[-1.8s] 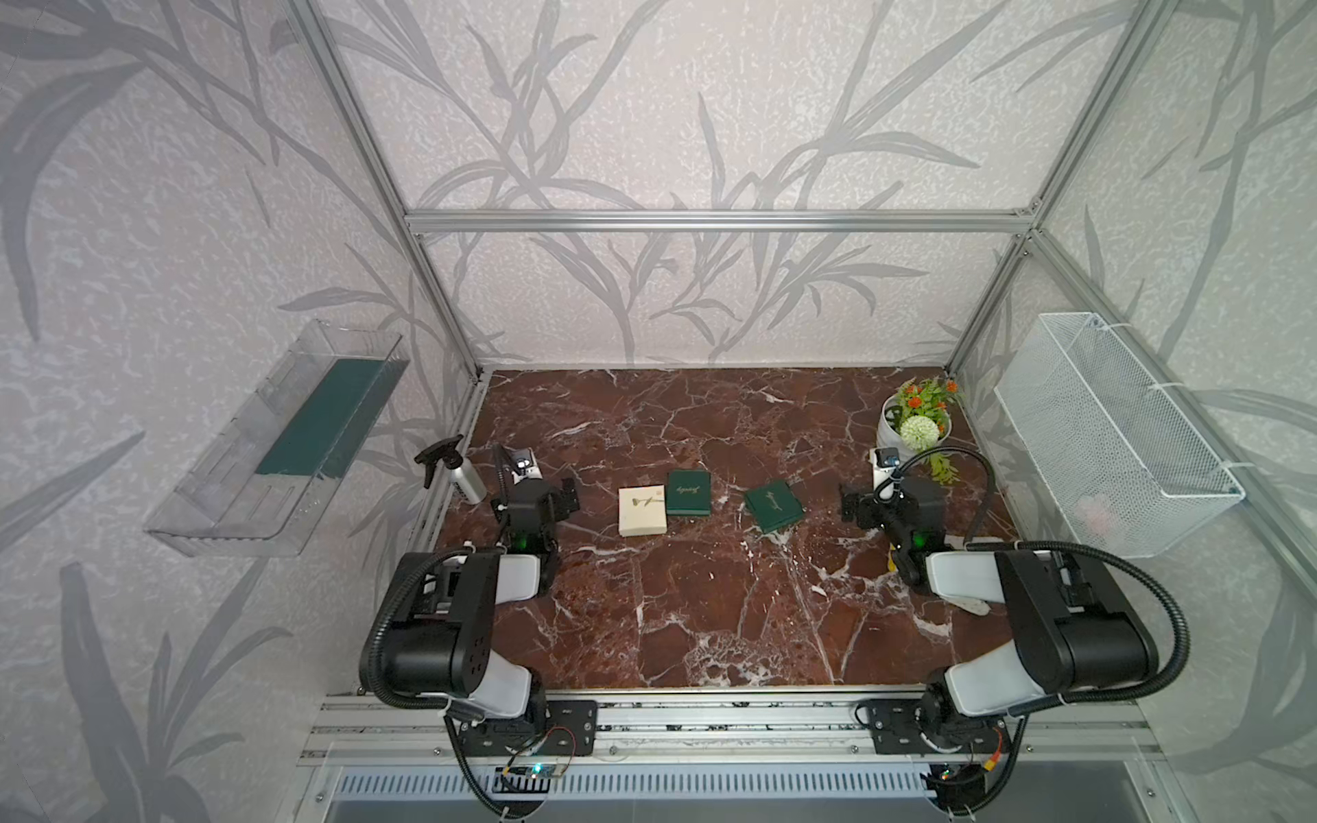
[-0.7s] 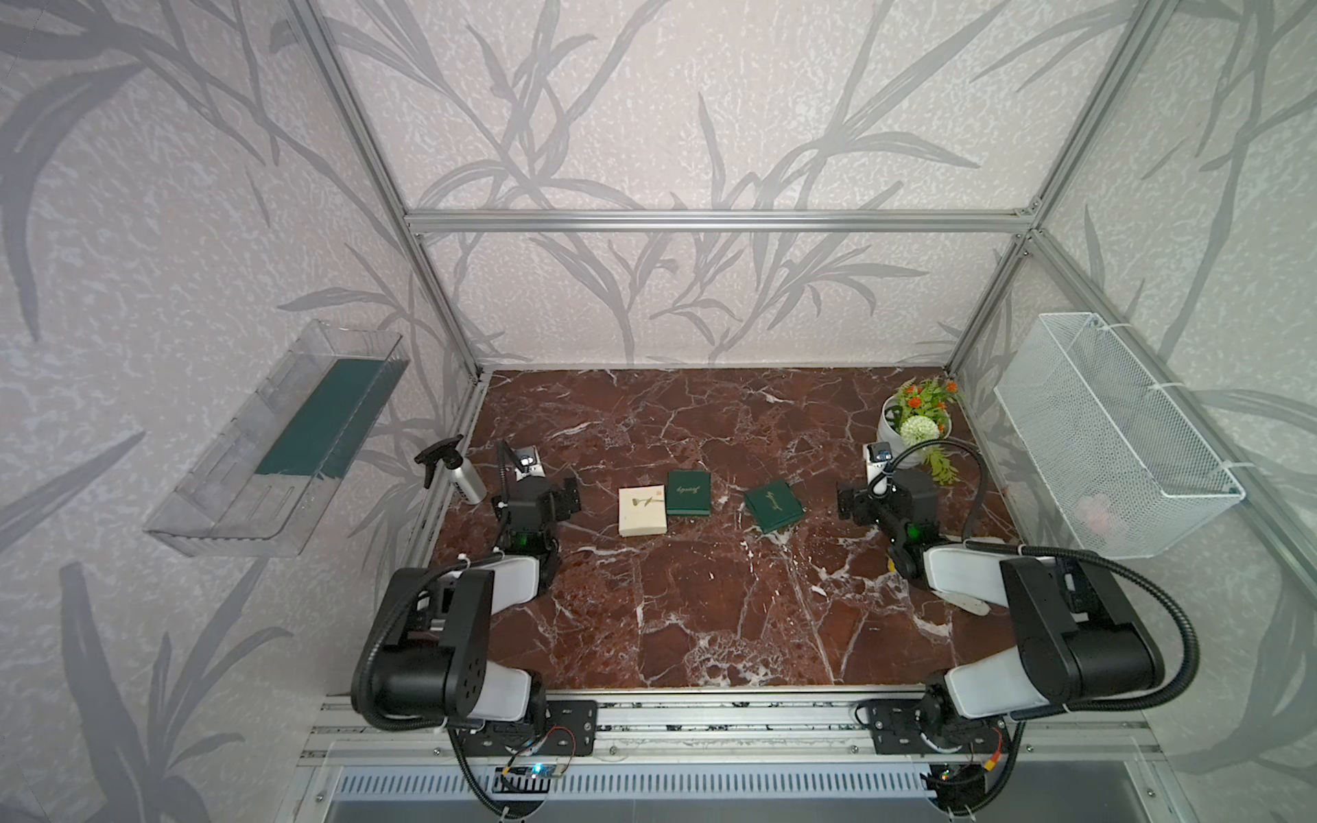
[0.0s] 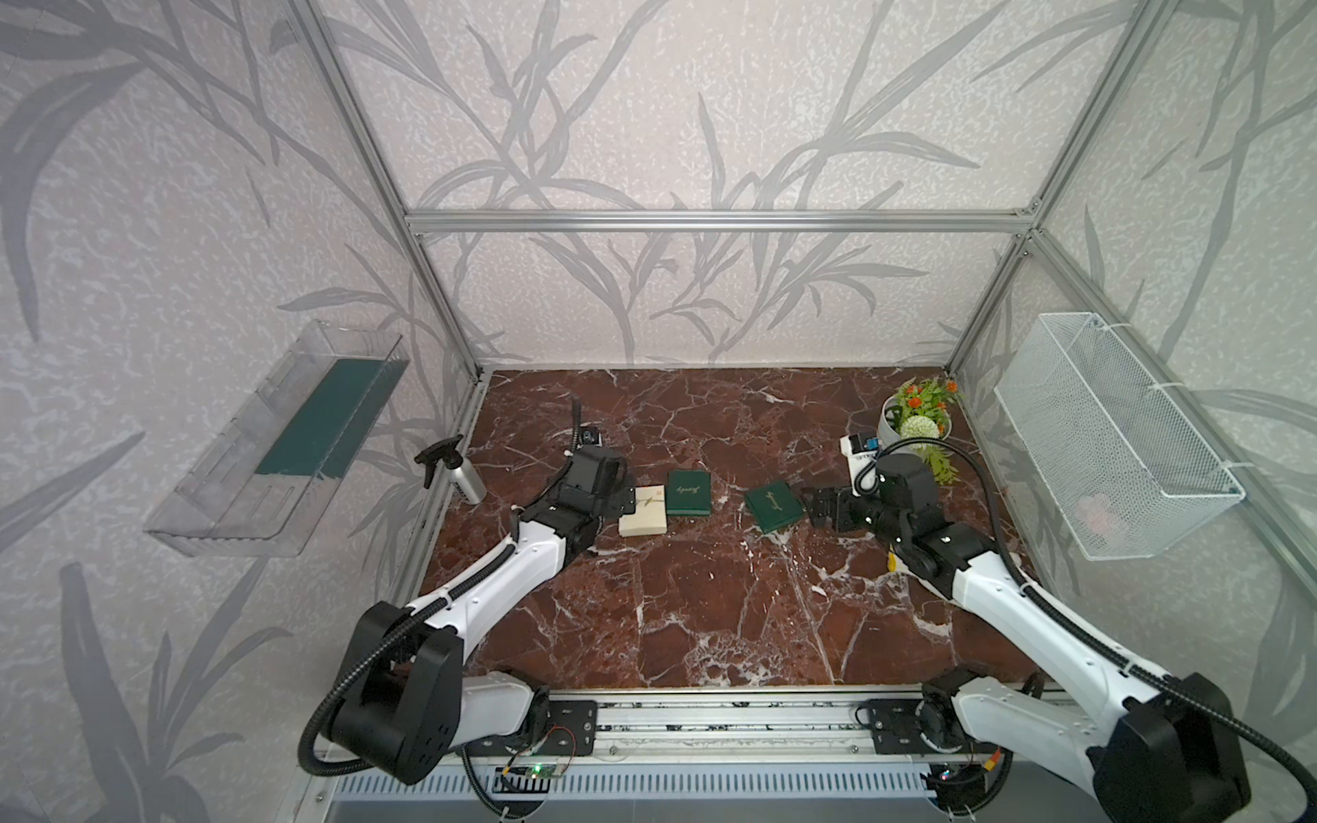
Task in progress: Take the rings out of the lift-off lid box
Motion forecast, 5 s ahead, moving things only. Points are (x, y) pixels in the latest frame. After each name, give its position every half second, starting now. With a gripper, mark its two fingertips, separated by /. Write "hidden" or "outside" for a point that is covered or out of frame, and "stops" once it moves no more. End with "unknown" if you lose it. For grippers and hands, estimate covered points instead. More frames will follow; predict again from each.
cream box lid: (642, 508) (642, 508) (642, 508) (642, 508) (642, 508) (642, 508) (638, 506) (635, 503) (635, 503) (646, 504) (676, 504)
cream box base with black insert: (642, 514) (642, 514) (642, 514) (642, 514) (642, 514) (642, 514) (638, 511) (635, 507) (635, 507) (646, 508) (676, 508)
robot's left gripper: (573, 484)/(624, 482) (600, 510)/(648, 508) (618, 510)/(665, 510) (618, 511)/(664, 516) (621, 510)/(661, 514) (614, 508)/(657, 512) (609, 506)/(652, 508) (608, 502)/(649, 500) (611, 501)/(648, 499) (626, 508)/(662, 503) (657, 506)/(691, 501)
robot's right gripper: (801, 491)/(845, 485) (801, 528)/(839, 529) (799, 529)/(837, 532) (795, 530)/(833, 534) (777, 534)/(813, 535) (761, 538)/(797, 539) (757, 538)/(793, 539) (755, 537)/(790, 540) (755, 539)/(790, 542) (747, 542)/(780, 545) (746, 544)/(769, 547)

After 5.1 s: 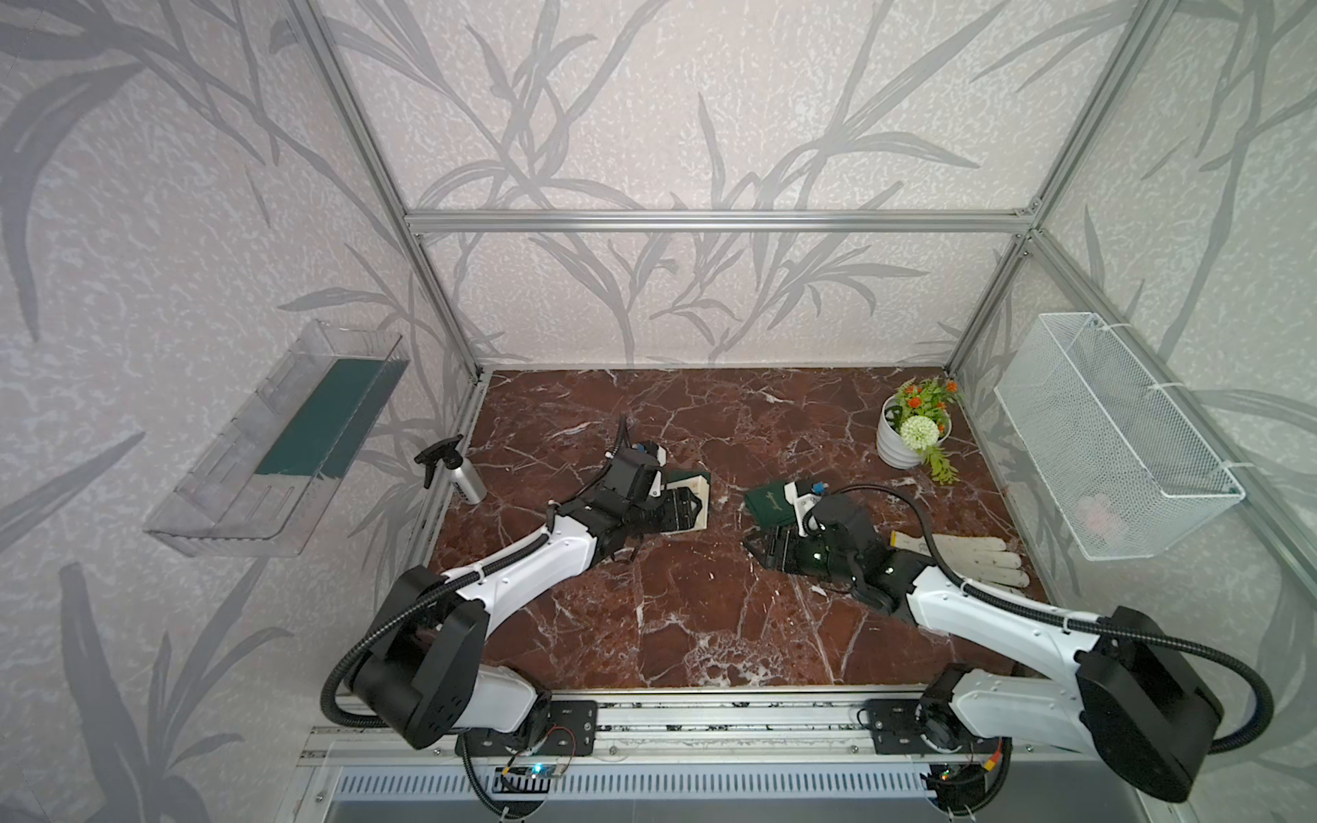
cream box lid: (685, 504) (716, 518) (725, 523) (731, 527) (731, 529) (732, 532) (732, 533) (710, 539) (658, 558) stops
cream box base with black insert: (685, 508) (716, 523) (725, 527) (731, 531) (731, 535) (732, 539) (736, 545) (739, 551) (736, 549) (728, 541) (719, 537)
robot's left gripper: (667, 509)/(700, 505) (700, 522)/(734, 522) (708, 527)/(742, 527) (715, 530)/(749, 531) (716, 532)/(750, 532) (715, 535)/(748, 535) (718, 538)/(751, 537) (702, 535)/(737, 535) (641, 557)/(680, 561) (638, 553)/(680, 557) (635, 544)/(680, 549)
robot's right gripper: (744, 542)/(766, 546) (744, 544)/(762, 548) (747, 545)/(764, 549) (751, 546)/(767, 550) (751, 547)/(766, 551) (753, 553)/(768, 557) (759, 564)/(774, 568) (776, 570)/(795, 574) (766, 563)/(785, 565) (748, 552)/(762, 553) (735, 540)/(750, 537)

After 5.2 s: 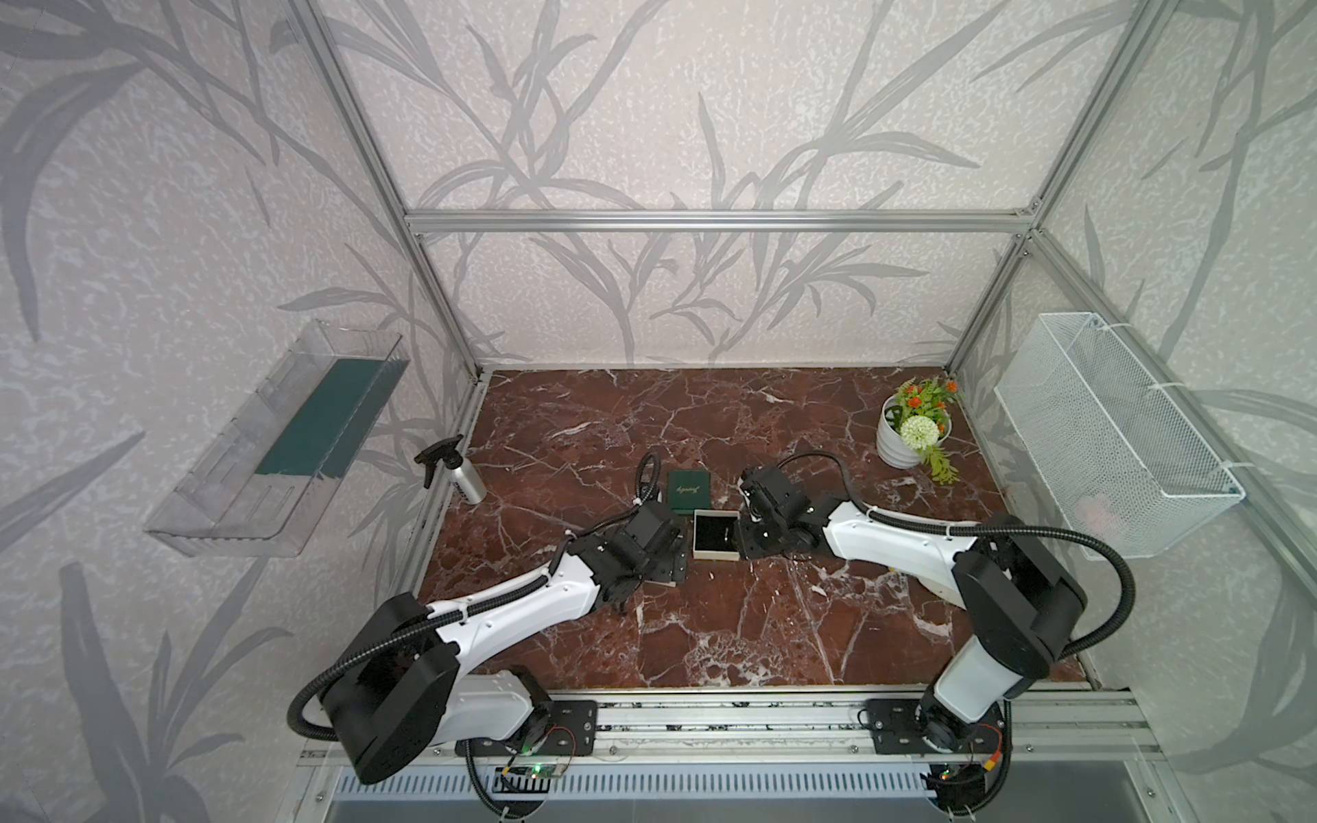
robot's left gripper: (631, 545)/(681, 551) (640, 541)/(687, 547) (645, 538)/(688, 542) (652, 537)/(689, 539) (654, 537)/(690, 538) (657, 538)/(692, 539) (658, 540)/(692, 541) (662, 542)/(696, 542) (671, 537)/(705, 536) (682, 539)/(712, 539) (693, 536)/(720, 537)
robot's right gripper: (733, 543)/(754, 538) (725, 549)/(741, 546) (717, 549)/(728, 547) (718, 548)/(727, 546) (720, 543)/(727, 542) (723, 543)/(727, 542) (726, 541)/(727, 540) (727, 540)/(728, 540) (732, 544)/(732, 544) (739, 544)/(739, 544) (744, 550)/(744, 550)

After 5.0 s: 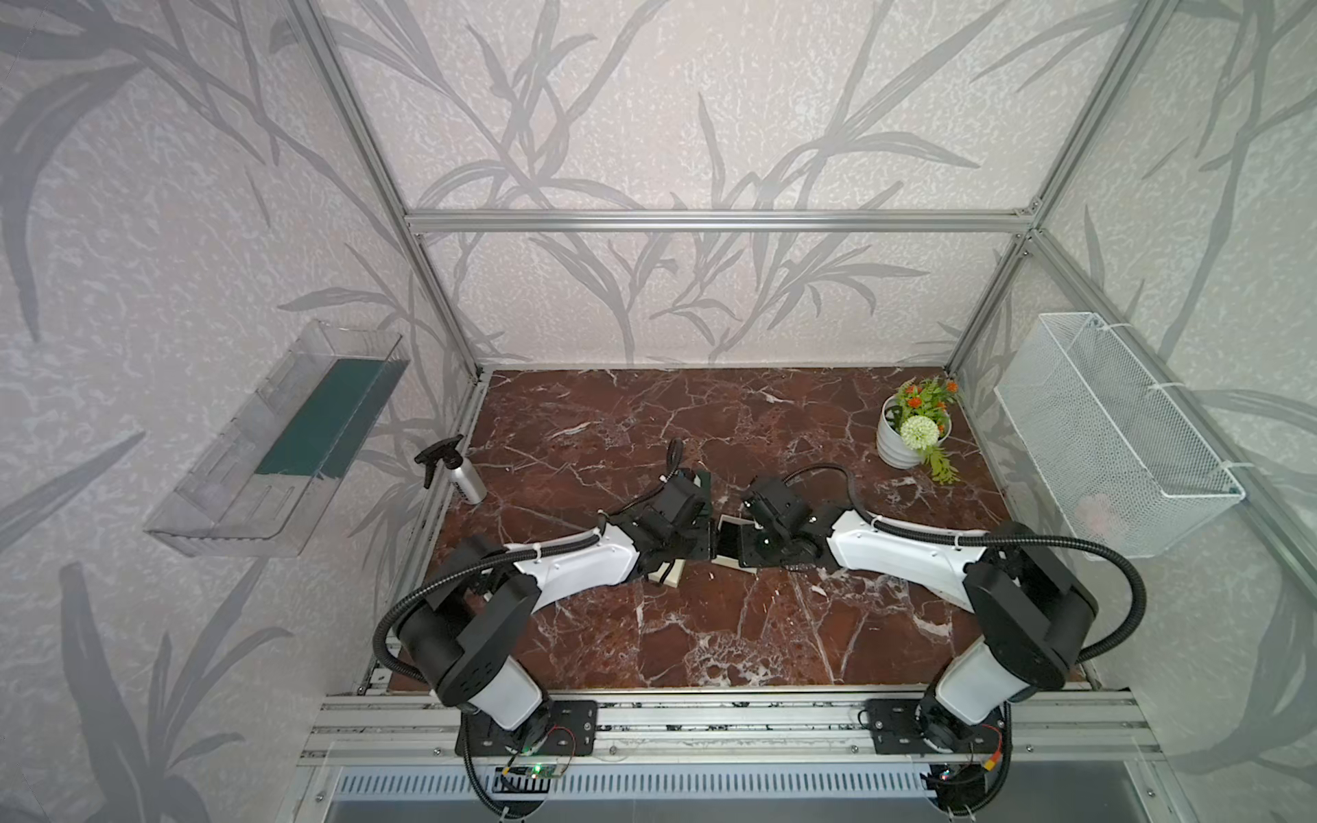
robot's right gripper: (744, 550)/(745, 550) (744, 547)/(745, 547) (741, 542)/(741, 542) (749, 536)/(749, 536) (797, 541)/(798, 541) (809, 560)/(810, 561) (797, 557)/(814, 561) (759, 545)/(764, 545) (747, 551)/(754, 552) stops

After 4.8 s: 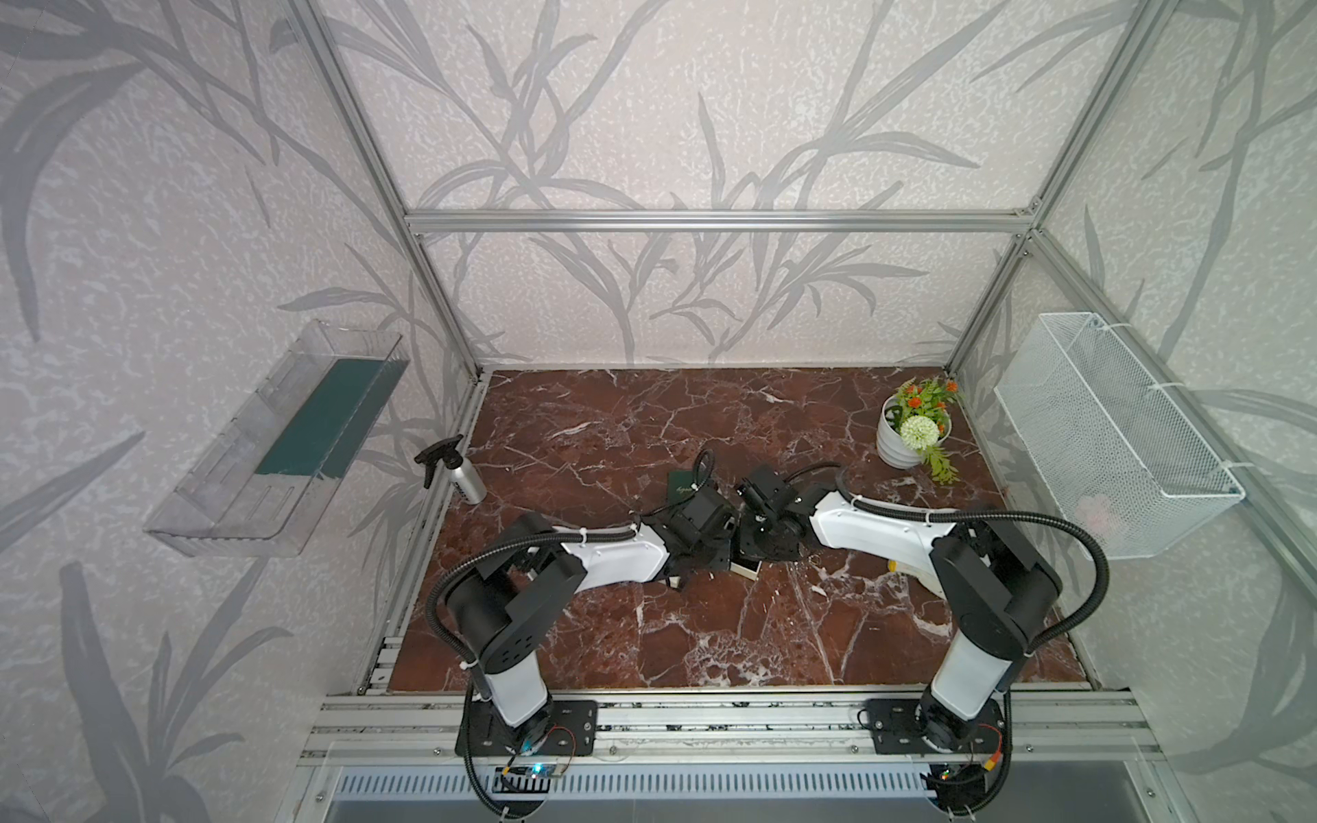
robot's left gripper: (712, 547)/(732, 549) (712, 547)/(732, 549) (717, 542)/(738, 543) (719, 540)/(740, 541) (710, 547)/(732, 548) (697, 530)/(727, 533) (674, 536)/(713, 540) (631, 540)/(671, 537) (618, 549)/(652, 544) (638, 563)/(668, 558) (643, 561)/(677, 557)
robot's right gripper: (748, 549)/(752, 550) (750, 548)/(751, 548) (752, 543)/(753, 543) (753, 531)/(753, 532) (812, 541)/(812, 541) (830, 560)/(831, 560) (802, 554)/(828, 557) (764, 550)/(799, 554) (733, 555)/(766, 555) (716, 564)/(753, 564) (691, 570)/(734, 566)

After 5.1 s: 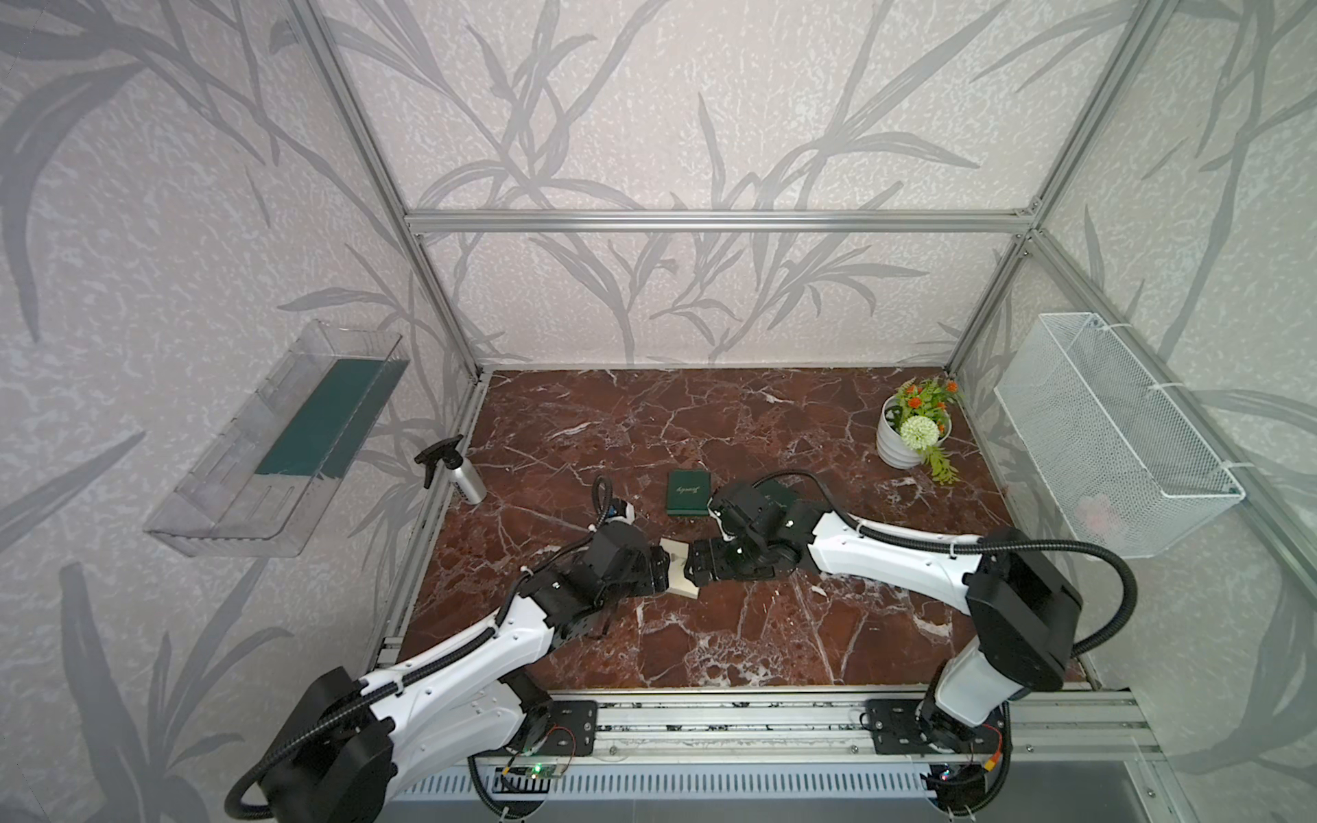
robot's left gripper: (631, 563)/(669, 558) (605, 566)/(649, 559) (599, 566)/(644, 559) stops
robot's right gripper: (685, 574)/(729, 570) (662, 582)/(709, 579) (653, 572)/(701, 569) (653, 569)/(701, 563) (650, 567)/(699, 561) (652, 562)/(701, 562) (648, 566)/(697, 567) (642, 569)/(692, 571) (637, 569)/(687, 569) (642, 569)/(684, 567) (674, 551)/(718, 548)

